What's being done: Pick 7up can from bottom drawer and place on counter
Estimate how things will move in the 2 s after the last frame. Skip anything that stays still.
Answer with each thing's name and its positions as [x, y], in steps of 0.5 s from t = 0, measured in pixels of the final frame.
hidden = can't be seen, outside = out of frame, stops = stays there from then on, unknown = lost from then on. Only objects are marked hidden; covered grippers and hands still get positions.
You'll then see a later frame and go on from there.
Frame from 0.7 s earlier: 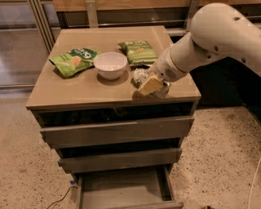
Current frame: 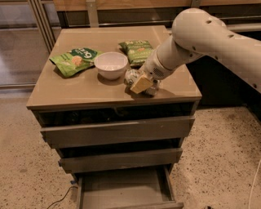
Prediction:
silver and green 7up can: [142, 82] [139, 80] stops

